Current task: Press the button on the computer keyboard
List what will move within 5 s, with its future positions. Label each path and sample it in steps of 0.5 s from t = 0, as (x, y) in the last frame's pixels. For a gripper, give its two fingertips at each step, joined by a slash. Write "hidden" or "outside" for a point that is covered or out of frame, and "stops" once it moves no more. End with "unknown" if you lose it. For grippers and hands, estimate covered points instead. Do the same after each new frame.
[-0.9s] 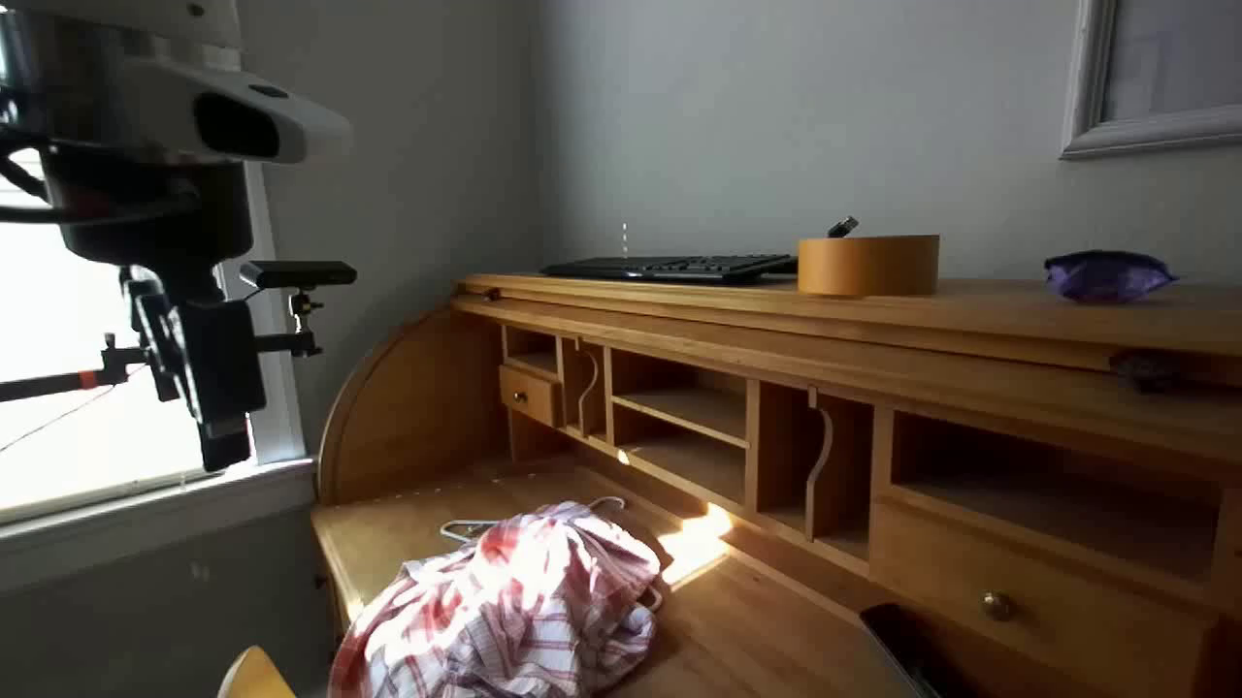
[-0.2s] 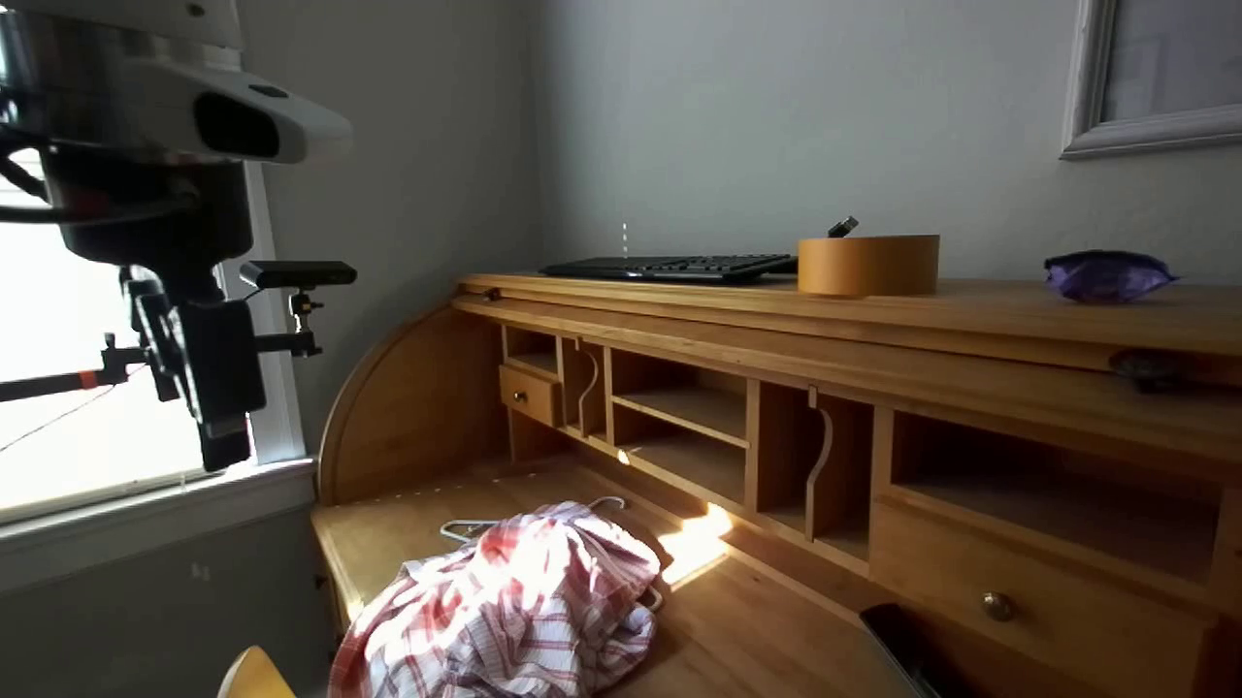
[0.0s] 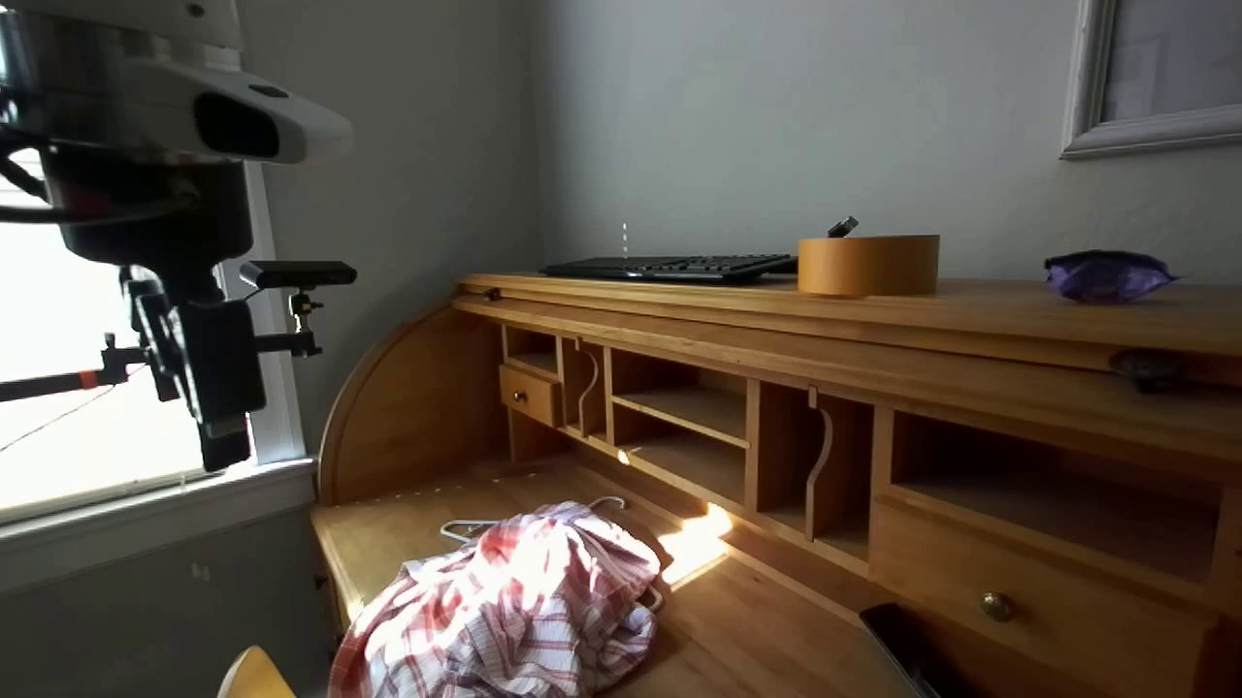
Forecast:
gripper: (224, 458)/(181, 397) (316, 350)/(259, 315) (448, 252)/(395, 239) (515, 197)/(487, 193) (562, 177)/(561, 177) (603, 181)/(602, 181) (607, 197)/(606, 197) (608, 195)/(607, 195) (608, 213)/(608, 213) (610, 226)/(610, 226) (607, 232)/(607, 232)

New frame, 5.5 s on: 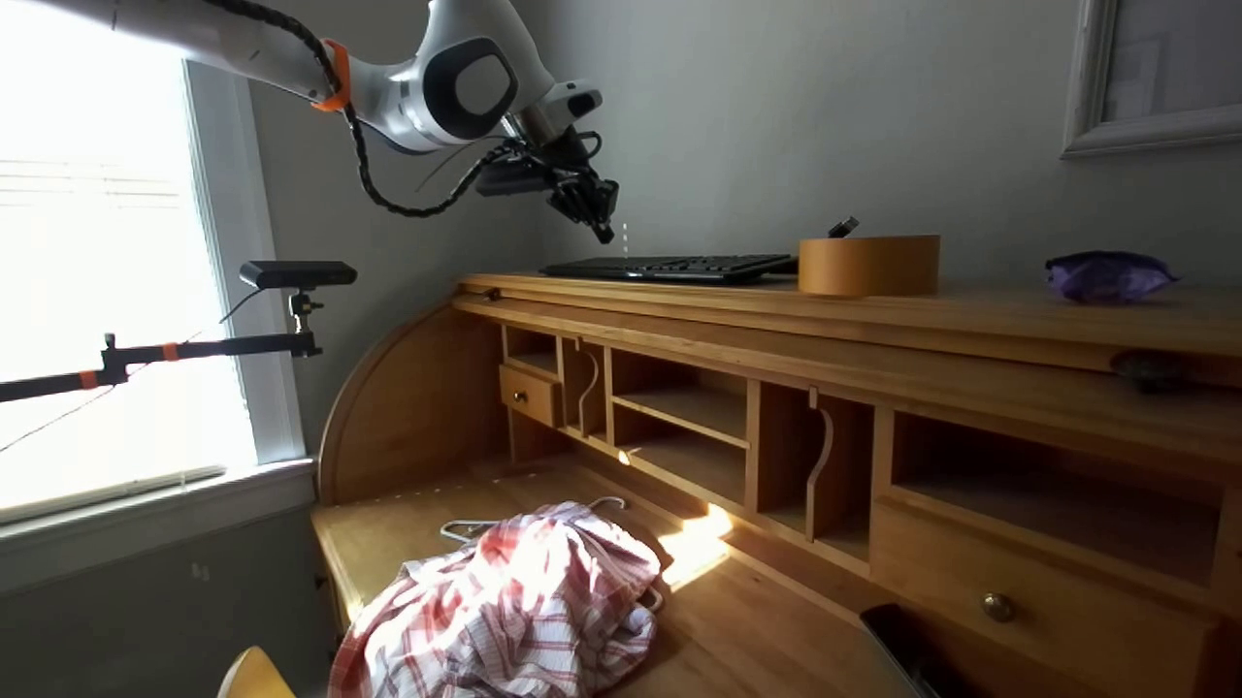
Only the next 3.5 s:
gripper: (609, 240)/(608, 240) (612, 248)/(612, 248) (616, 254)/(615, 254) (617, 257)/(616, 257) (617, 262)/(616, 262) (622, 248)/(621, 248) (595, 217)/(578, 217) (536, 173)/(488, 179)

